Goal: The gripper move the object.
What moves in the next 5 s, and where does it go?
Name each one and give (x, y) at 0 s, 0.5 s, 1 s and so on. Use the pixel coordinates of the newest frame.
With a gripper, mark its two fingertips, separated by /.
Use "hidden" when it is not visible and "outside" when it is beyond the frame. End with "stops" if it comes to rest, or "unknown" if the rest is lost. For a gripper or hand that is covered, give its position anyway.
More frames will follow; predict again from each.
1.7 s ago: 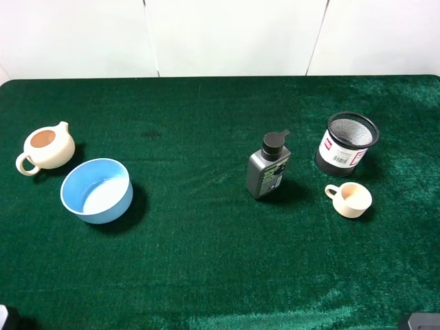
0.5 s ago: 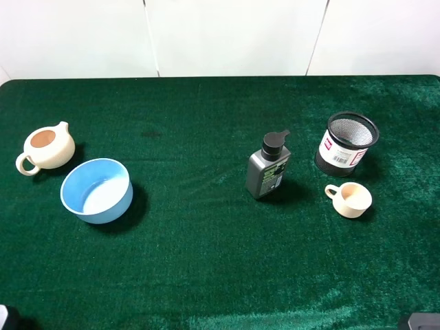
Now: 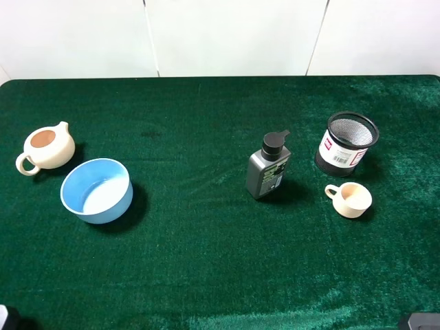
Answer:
black mesh pen holder with white label: (346, 144) (346, 144) (346, 144) (346, 144) (346, 144) (346, 144) (346, 144) (345, 145) (343, 146) (348, 130) (350, 85)
black robot gripper: outside outside outside outside (366, 115)/(420, 101) (353, 136)/(397, 122) (343, 145)/(382, 135) (345, 146)/(373, 139) (352, 146)/(362, 142) (360, 128)/(365, 126) (362, 82)/(366, 80)

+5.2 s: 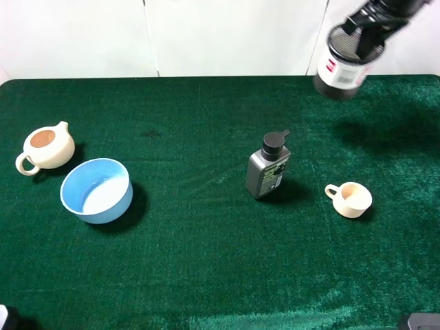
black mesh pen holder with white label: (348, 63) (285, 76) (221, 89) (203, 103) (200, 118) (196, 132) stops
black robot gripper: (360, 58)/(364, 56) (296, 70)/(300, 68) (233, 82)/(235, 79) (212, 96)/(216, 93) (205, 112)/(210, 107) (198, 128)/(205, 121) (189, 115)/(209, 92) (196, 91)/(230, 60) (225, 64)/(273, 31) (325, 103)/(421, 80) outside

